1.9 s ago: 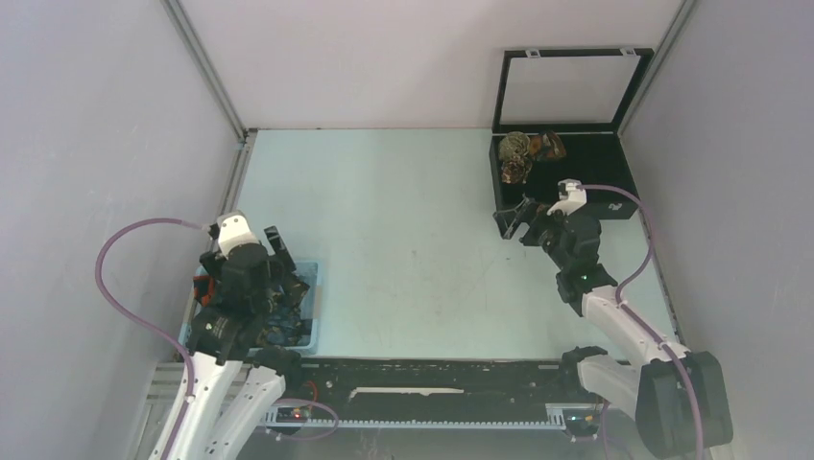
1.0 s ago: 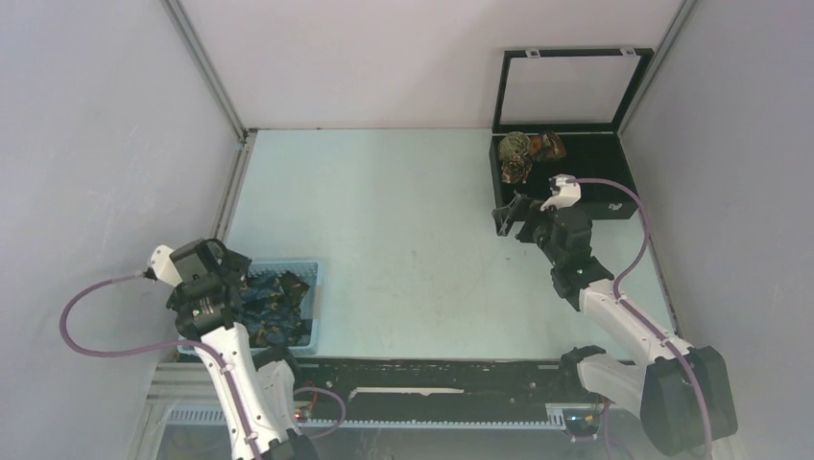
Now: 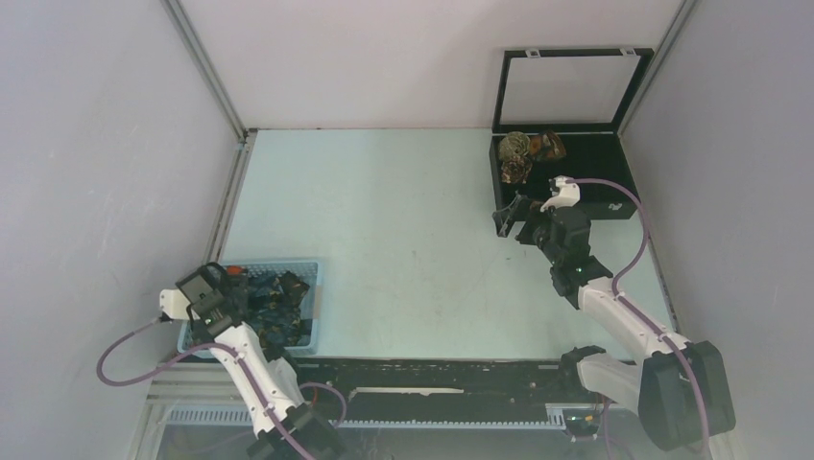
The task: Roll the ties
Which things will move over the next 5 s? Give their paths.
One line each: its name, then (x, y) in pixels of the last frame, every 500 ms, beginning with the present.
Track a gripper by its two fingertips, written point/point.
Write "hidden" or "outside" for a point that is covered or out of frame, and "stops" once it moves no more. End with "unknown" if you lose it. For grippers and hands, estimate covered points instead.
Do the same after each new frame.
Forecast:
blue floral tie: (257, 306) (257, 306) (257, 305) (247, 282) (247, 239) (287, 197) (352, 171) (416, 208) (460, 249) (483, 266) (487, 268)
robot's left gripper: (238, 313)/(238, 283) (230, 310)/(234, 282) (233, 300)/(234, 288) (223, 266)/(223, 266) (222, 190)/(222, 190) (275, 139)/(275, 139) (362, 123)/(362, 123) (428, 177)/(428, 177) (497, 230)/(497, 230) (502, 266)/(535, 267) (408, 244)/(442, 243)
robot's right gripper: (496, 213)/(526, 217) (497, 213)/(528, 217) (497, 213)/(527, 218) (498, 213)/(527, 218) (498, 213)/(527, 218) (498, 213)/(527, 218) (498, 214)/(527, 219) (521, 219)/(551, 224) (540, 230)/(571, 240) (555, 247)/(586, 263) (516, 273)/(549, 287)

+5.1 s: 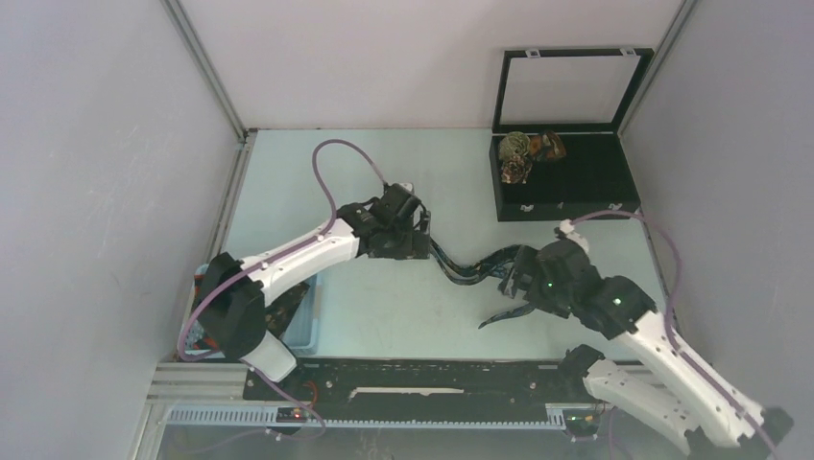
blue floral tie: (487, 268) (487, 268) (487, 268) (487, 268) (488, 266) (497, 258) (497, 254) (492, 251) stops
robot's left gripper: (391, 253)/(425, 254) (371, 250)/(404, 257) (371, 246)/(398, 262) (377, 242)/(398, 260) (400, 253)/(400, 253) (392, 251)/(392, 251) (377, 253)/(377, 253) (369, 237)/(369, 237) (332, 222)/(362, 215) (326, 223)/(361, 220) (366, 224)/(388, 225)
robot's right gripper: (501, 286)/(536, 299) (484, 301)/(519, 314) (480, 306)/(511, 318) (511, 316)/(511, 316) (529, 303)/(529, 303) (562, 285)/(562, 285) (576, 275)/(583, 288) (588, 237)/(605, 263) (540, 245)/(566, 260) (549, 286)/(566, 297) (583, 283)/(592, 294)

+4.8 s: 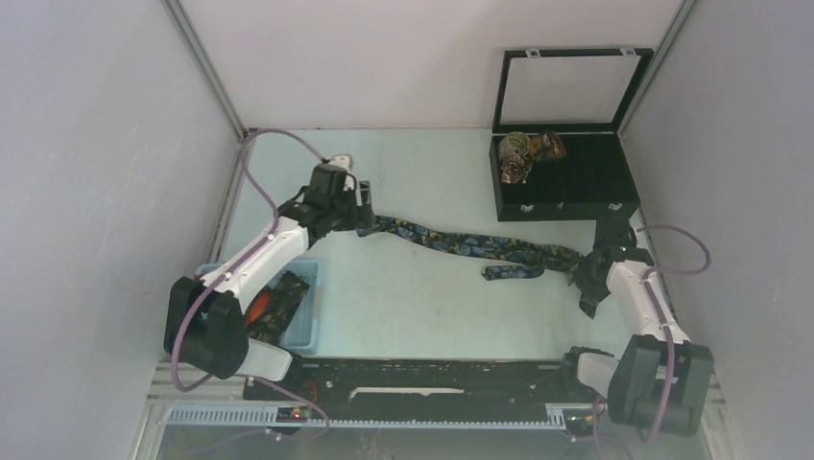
robot's left gripper: (345, 221)/(373, 218) (374, 227)/(392, 229) (379, 225)/(396, 227) (389, 216)/(405, 218) (398, 214)/(414, 217) (386, 224)/(397, 225) (366, 251)/(380, 252) (401, 239)/(413, 244) (383, 245)/(394, 247) (380, 240)/(390, 241) (360, 224)/(384, 225)
robot's right gripper: (572, 284)/(583, 296) (587, 268)/(596, 280) (586, 242)/(607, 262) (579, 231)/(604, 249) (558, 248)/(579, 260) (557, 252)/(575, 263) (559, 258)/(580, 271) (534, 255)/(560, 264) (530, 261)/(556, 270) (525, 261)/(550, 269) (492, 273)/(517, 273)

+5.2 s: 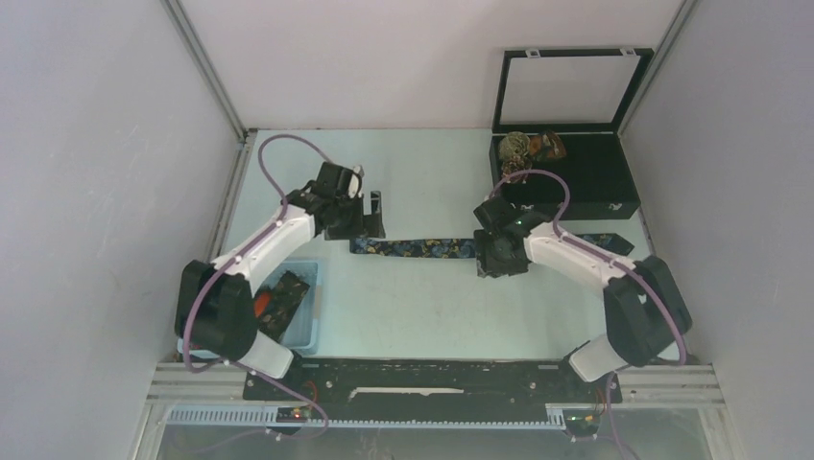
light blue plastic basket: (251, 308) (251, 308) (251, 308) (251, 308) (251, 308) (251, 308) (251, 308) (251, 308) (251, 308) (249, 308) (228, 312)
orange and black striped tie: (232, 308) (232, 308) (232, 308) (232, 308) (232, 308) (232, 308) (232, 308) (232, 308) (232, 308) (230, 308) (204, 313)
dark gold-patterned tie: (276, 311) (276, 311) (276, 311) (276, 311) (276, 311) (276, 311) (276, 311) (276, 311) (276, 311) (275, 312) (253, 315)
robot's left gripper: (351, 237)/(383, 235) (347, 250)/(378, 243) (347, 252)/(377, 246) (349, 252)/(377, 246) (350, 254)/(377, 248) (352, 255)/(378, 249) (351, 255)/(378, 249) (347, 245)/(368, 240) (343, 245)/(357, 242) (337, 298)/(349, 295) (302, 293)/(313, 288)
robot's right gripper: (485, 274)/(508, 273) (486, 275)/(497, 274) (488, 270)/(493, 270) (497, 268)/(497, 268) (540, 244)/(540, 244) (569, 230)/(569, 230) (591, 229)/(610, 241) (534, 223)/(555, 229) (487, 252)/(507, 252) stops

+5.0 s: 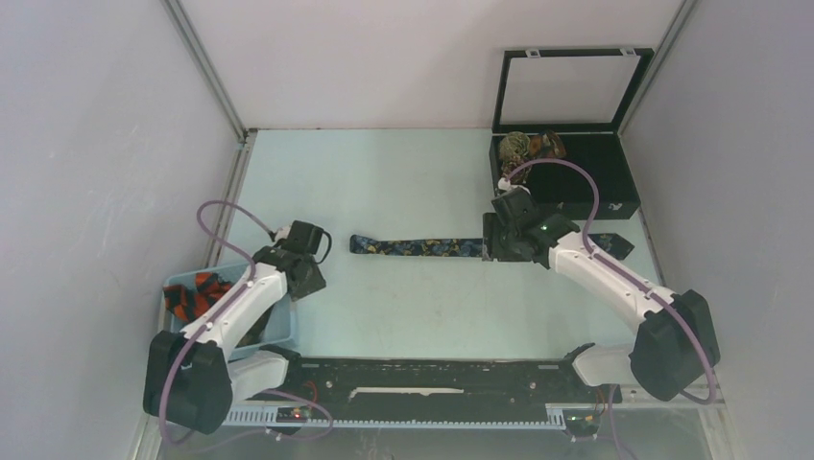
blue floral tie: (507, 248) (507, 248) (507, 248) (507, 248) (507, 248) (502, 247) (499, 249) (496, 252) (493, 265) (491, 275) (490, 274)
robot's left gripper: (303, 293)/(314, 288) (303, 274)/(319, 266) (332, 244)/(352, 238) (344, 244)/(359, 240) (354, 242)/(354, 242) (344, 236)/(344, 236) (342, 260)/(342, 260) (336, 260)/(336, 260) (335, 262)/(335, 262) (334, 276)/(334, 276) (329, 274)/(329, 274)
robot's right gripper: (485, 255)/(506, 255) (487, 257)/(508, 257) (488, 259)/(508, 259) (487, 260)/(508, 259) (485, 260)/(505, 260) (462, 258)/(481, 257) (435, 220)/(448, 220) (469, 241)/(479, 241) (492, 253)/(500, 253) (500, 267)/(510, 267) (448, 257)/(463, 256)

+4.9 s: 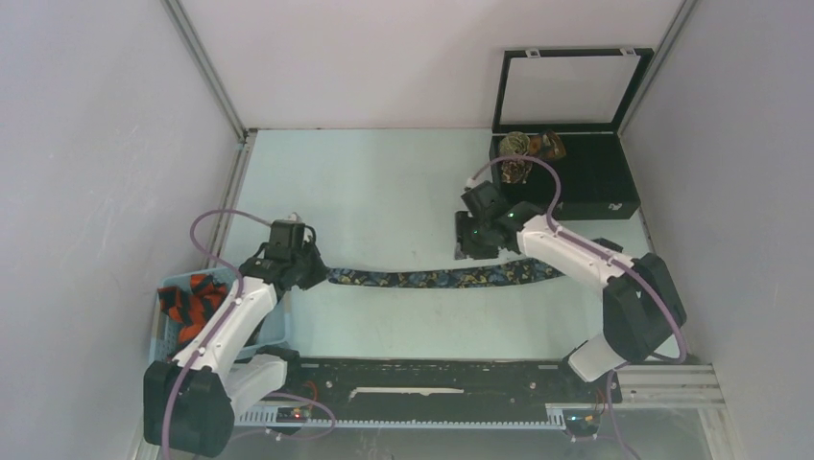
robot's left gripper: (330, 274)/(330, 274) (328, 277)/(328, 277) (332, 281)/(332, 281) (341, 274)/(341, 274) (349, 275)/(349, 275) (353, 277)/(353, 277) (361, 276)/(361, 276) (373, 277)/(373, 277) (380, 276)/(387, 273) (387, 277)/(391, 275) (391, 278)/(391, 278)
robot's right gripper: (457, 256)/(472, 256) (383, 273)/(384, 273) (361, 279)/(361, 279) (362, 284)/(362, 284) (361, 286)/(361, 286) (368, 281)/(368, 281) (408, 252)/(419, 250) (465, 258)/(481, 257) (460, 257)/(477, 256) (443, 266)/(459, 264) (409, 271)/(423, 269)

